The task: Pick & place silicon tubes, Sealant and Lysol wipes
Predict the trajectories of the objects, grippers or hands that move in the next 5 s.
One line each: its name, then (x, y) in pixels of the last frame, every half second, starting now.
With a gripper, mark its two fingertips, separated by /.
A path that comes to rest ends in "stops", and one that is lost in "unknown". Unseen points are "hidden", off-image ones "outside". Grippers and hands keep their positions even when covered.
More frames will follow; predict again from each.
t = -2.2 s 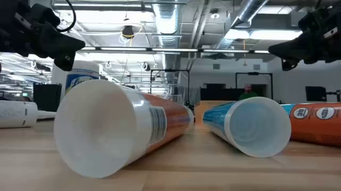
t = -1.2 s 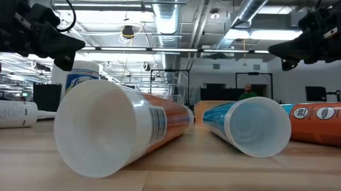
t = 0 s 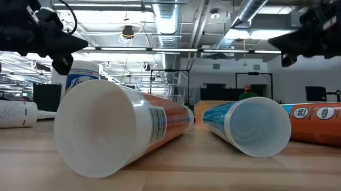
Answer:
robot's left gripper: (88, 42)/(88, 42) (89, 35)/(89, 35) (89, 36)/(89, 36) (91, 39)/(91, 39) (90, 44)/(90, 44) (90, 47)/(90, 47) stops
robot's right gripper: (267, 40)/(267, 40) (274, 7)/(274, 7) (271, 10)/(271, 10) (267, 3)/(267, 3) (270, 14)/(270, 14) (264, 35)/(265, 43) (281, 45)/(288, 63) (295, 81)/(305, 91) (295, 94)/(305, 101) (281, 93)/(298, 104) (275, 107)/(288, 117)

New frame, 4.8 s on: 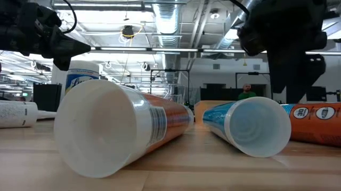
orange sealant tube with blue band: (312, 123) (304, 108) (297, 93) (275, 78) (244, 62) (237, 75) (236, 92) (237, 98) (238, 104) (239, 106) (239, 107)
blue and white silicone tube: (247, 125) (240, 125) (233, 125) (231, 125) (231, 125) (234, 125) (239, 125) (246, 125) (254, 125) stops
robot's right gripper: (275, 93)/(289, 106) (281, 138)/(296, 139) (284, 123)/(294, 126) (243, 44)/(257, 57) (220, 55)/(230, 62) (216, 80)/(226, 84) (226, 93)/(237, 95) (229, 95)/(240, 96) (230, 109)/(242, 109) (230, 112)/(243, 111) (231, 112)/(246, 111)

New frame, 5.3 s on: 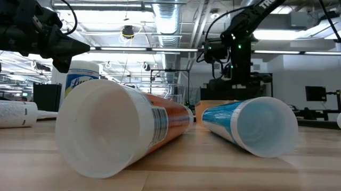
robot's left gripper: (89, 49)/(89, 49) (89, 46)/(89, 46) (81, 36)/(81, 36) (89, 30)/(89, 30) (58, 41)/(58, 41) (22, 48)/(22, 48) (22, 47)/(22, 47) (12, 46)/(13, 37) (15, 64)/(24, 54) outside outside
robot's right gripper: (232, 106)/(247, 104) (224, 74)/(234, 73) (234, 39)/(239, 44) (255, 45)/(257, 51) (266, 45)/(265, 52) (268, 46)/(266, 53) stops

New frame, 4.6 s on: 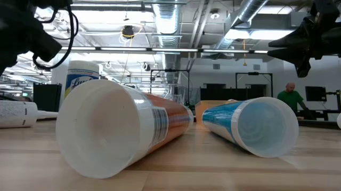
orange and white sealant tube: (15, 114) (15, 114) (15, 114) (15, 114) (15, 114) (15, 114) (16, 114) (20, 92) (37, 60) (97, 39) (157, 19)
robot's left gripper: outside outside outside outside outside outside outside outside (37, 55)/(44, 50) (122, 6)/outside (169, 6)/outside
robot's right gripper: (268, 46)/(267, 54) (268, 47)/(267, 54) (268, 47)/(267, 54) (268, 47)/(267, 54) (268, 47)/(267, 54) (268, 47)/(267, 54) (268, 47)/(267, 54) (268, 46)/(267, 53) (268, 36)/(266, 45) (271, 17)/(267, 27) outside/(248, 7)

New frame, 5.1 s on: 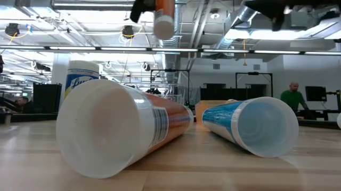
orange and white sealant tube: (165, 16) (176, 11) (177, 11) (179, 10) (180, 9) (182, 10) (193, 14) (205, 17) (215, 49) (223, 81) (230, 93)
robot's left gripper: (172, 5)/outside outside outside outside outside outside outside outside (128, 24)/(135, 18) (125, 28)/(131, 22) (122, 30)/(129, 25)
robot's right gripper: outside/(243, 5) outside/(203, 4) outside/(184, 1) outside outside outside outside/(175, 5) (188, 8)/(194, 16) (204, 53)/(213, 58) (214, 85)/(224, 86) (223, 97)/(233, 96)

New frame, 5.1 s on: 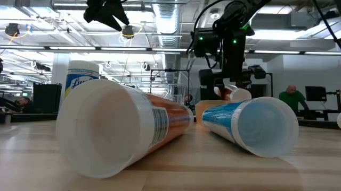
orange and white sealant tube: (232, 94) (233, 97) (234, 100) (234, 102) (234, 104) stops
robot's left gripper: (122, 30)/(129, 25) (122, 30)/(128, 25) (122, 31)/(128, 25) (122, 30)/(128, 25) (122, 31)/(127, 26) (122, 31)/(126, 22) (138, 49)/(140, 35) (160, 59)/(171, 41) (175, 61)/(192, 40) (180, 57)/(195, 36) (191, 21)/outside
robot's right gripper: (224, 97)/(234, 96) (224, 97)/(235, 96) (225, 107)/(237, 105) (223, 107)/(239, 104) (222, 81)/(236, 80) (232, 24)/(242, 31) (243, 8)/(250, 18) (261, 5)/(266, 13) (264, 6)/(267, 13) stops

